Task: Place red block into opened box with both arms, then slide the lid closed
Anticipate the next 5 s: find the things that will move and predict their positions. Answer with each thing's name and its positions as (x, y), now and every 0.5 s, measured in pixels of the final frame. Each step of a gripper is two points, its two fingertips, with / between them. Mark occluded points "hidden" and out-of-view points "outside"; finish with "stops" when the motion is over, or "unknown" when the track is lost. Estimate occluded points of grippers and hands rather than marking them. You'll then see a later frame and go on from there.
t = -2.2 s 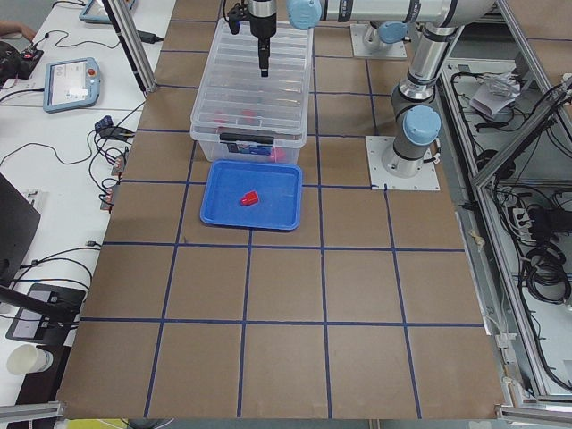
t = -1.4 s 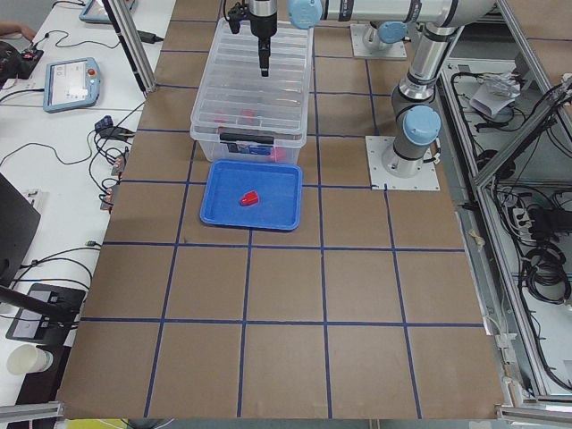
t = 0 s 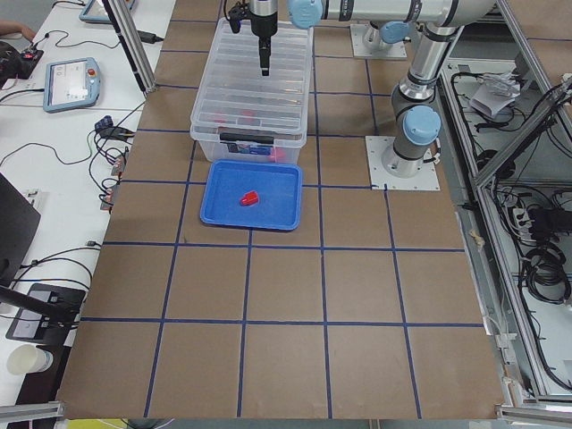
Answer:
red block: (249, 198) (249, 198) (249, 198) (249, 198) (249, 198) (249, 198) (249, 199) (249, 199) (249, 199) (246, 189) (242, 173)
clear ribbed plastic lid: (256, 78) (258, 65) (260, 54) (261, 46) stops
robot's left gripper: (266, 76)/(266, 59) (266, 77)/(266, 60) (265, 76)/(265, 59) (257, 67)/(257, 50) (254, 108)/(250, 88) (252, 169)/(248, 145) (250, 195)/(244, 173) (249, 208)/(239, 187) (253, 208)/(242, 190) (254, 199)/(250, 192) (248, 179)/(244, 171)
robot's right gripper: (261, 28)/(261, 15) (260, 21)/(260, 7) (258, 9)/outside (258, 3)/outside outside outside outside stops

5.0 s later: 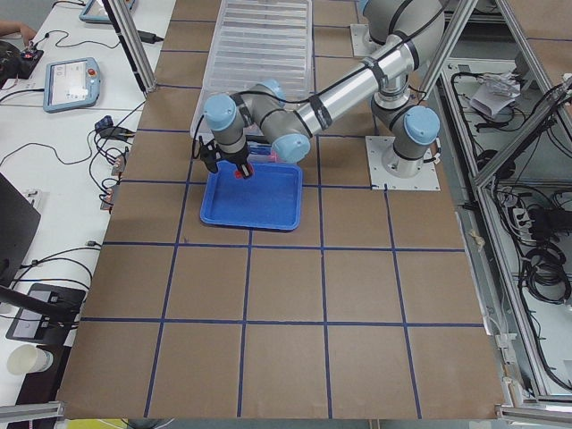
red block: (242, 173) (246, 149) (251, 126) (251, 116) stops
clear ribbed plastic lid: (261, 43) (261, 43) (261, 43) (261, 43) (261, 43) (261, 43) (261, 43) (261, 44) (259, 56) (257, 67) (256, 76)
robot's left gripper: (248, 179)/(244, 171) (246, 129)/(244, 121) (252, 121)/(250, 114) (252, 122)/(251, 115) (247, 126)/(247, 120) (239, 124)/(240, 109) (238, 103)/(240, 85) (253, 80)/(256, 62) (259, 81)/(260, 63) (265, 77)/(265, 60) (268, 72)/(268, 54)
robot's right gripper: outside outside outside outside outside outside outside (275, 0)/outside (273, 6)/outside (270, 19)/(268, 6) (267, 23)/(264, 10)

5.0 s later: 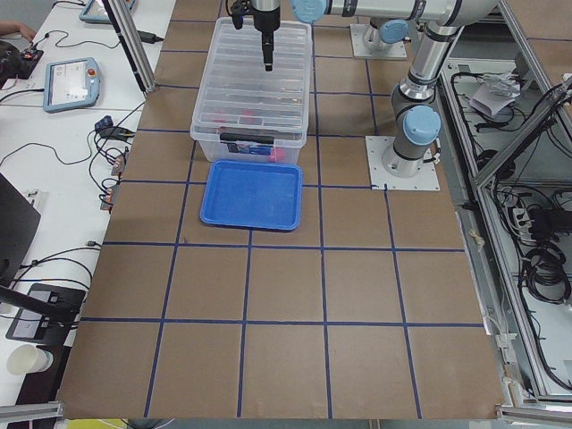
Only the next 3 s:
robot's left gripper: (268, 72)/(268, 54) (267, 73)/(267, 54) (265, 73)/(265, 55) (260, 72)/(260, 54) (256, 75)/(256, 56) (252, 81)/(252, 62) (249, 82)/(250, 64)
robot's right gripper: (267, 23)/(264, 10) (263, 22)/(261, 8) (257, 2)/outside outside outside stops

